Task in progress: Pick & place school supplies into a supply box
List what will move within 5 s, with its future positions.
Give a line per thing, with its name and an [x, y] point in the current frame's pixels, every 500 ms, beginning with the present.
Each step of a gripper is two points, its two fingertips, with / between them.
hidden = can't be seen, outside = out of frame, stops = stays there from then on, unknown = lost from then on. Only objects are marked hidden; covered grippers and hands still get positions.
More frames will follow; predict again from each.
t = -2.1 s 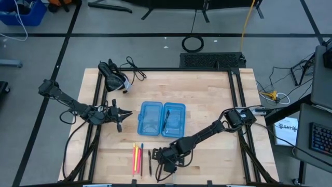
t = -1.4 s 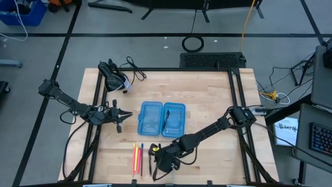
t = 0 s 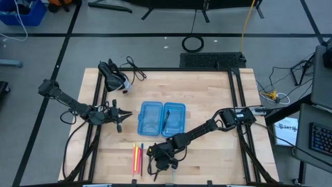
robot's left gripper: [132, 113]/[133, 114] [132, 113]/[133, 114] [134, 120]/[134, 121] [145, 137]/[145, 138] [161, 155]/[162, 157] [164, 160]/[166, 165] [160, 155]/[164, 162] [156, 155]/[159, 159] [156, 157]/[157, 158] [160, 158]/[161, 159] [162, 156]/[163, 158]
robot's right gripper: [158, 166]/[158, 166] [158, 164]/[158, 164] [165, 157]/[165, 157] [179, 136]/[179, 136] [185, 141]/[185, 141] [196, 140]/[196, 140] stops

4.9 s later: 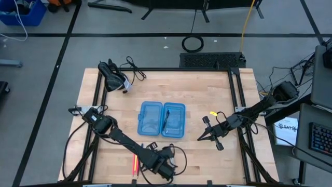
robot's left gripper: [162, 157]/[162, 159] [166, 147]/[167, 148] [175, 129]/[176, 130] [178, 107]/[180, 107] [177, 107]/[178, 108] [170, 107]/[172, 108] [171, 108]/[172, 108] [170, 108]/[176, 110] [153, 110]/[157, 113] [138, 134]/[138, 134] [148, 145]/[148, 145]

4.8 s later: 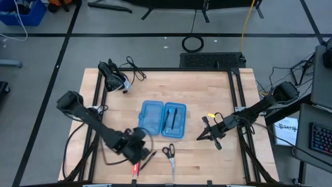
robot's left gripper: [145, 143]/[145, 143] [155, 153]/[156, 154] [151, 150]/[155, 156] [152, 150]/[155, 156] [150, 150]/[153, 156] [152, 155]/[153, 156] [154, 156]/[154, 156] [155, 156]/[155, 157] [154, 155]/[156, 160] [150, 158]/[153, 165] [151, 157]/[153, 164]

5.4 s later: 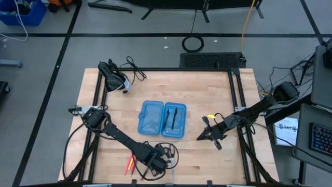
black pen: [148, 169] [148, 169] [148, 169] [148, 169] [148, 167] [148, 165] [148, 164] [148, 163] [147, 162] [149, 158] [150, 154]
robot's left gripper: [151, 157]/[154, 163] [150, 158]/[154, 164] [147, 161]/[151, 166] [148, 160]/[151, 165] [150, 162]/[151, 163] [154, 159]/[154, 159] [152, 158]/[154, 160] [150, 158]/[154, 163] [151, 159]/[152, 161] [152, 159]/[152, 159] [152, 153]/[153, 154]

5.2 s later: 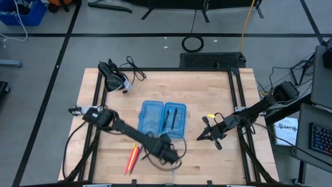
black pen: [151, 152] [158, 141] [165, 129] [170, 120] stops
pink pencil: [130, 159] [130, 159] [130, 159] [130, 159] [130, 159] [130, 159] [130, 159] [130, 159] [130, 159] [121, 151] [115, 144]
yellow mechanical pencil: [133, 158] [133, 158] [133, 158] [133, 158] [133, 158] [133, 158] [133, 158] [133, 158] [133, 158] [126, 153] [121, 151]
pink highlighter: [135, 159] [135, 159] [135, 159] [135, 159] [135, 159] [135, 159] [135, 159] [135, 159] [135, 159] [129, 155] [126, 152]
robot's left gripper: [156, 147]/[156, 147] [173, 114]/[174, 115] [176, 110]/[177, 110] [171, 113]/[174, 113] [175, 116]/[179, 119] [144, 129]/[148, 133] [138, 144]/[142, 147] [140, 142]/[144, 145] [139, 145]/[143, 149] [141, 146]/[143, 147] [143, 146]/[143, 147]

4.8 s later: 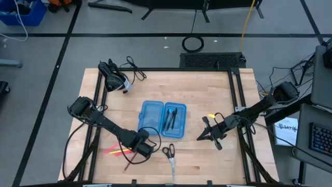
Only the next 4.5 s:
dark red pencil with blue eraser: [133, 158] [146, 151] [159, 144] [168, 130] [170, 116] [170, 117] stops
pink pencil: [116, 145] [113, 142] [111, 139] stops
robot's left gripper: [142, 146]/[143, 147] [148, 147]/[148, 147] [159, 137]/[159, 138] [175, 114]/[175, 114] [175, 106]/[175, 106] [172, 107]/[173, 107] [170, 105]/[171, 106] [169, 108]/[172, 109] [167, 107]/[172, 110] [127, 123]/[132, 128]

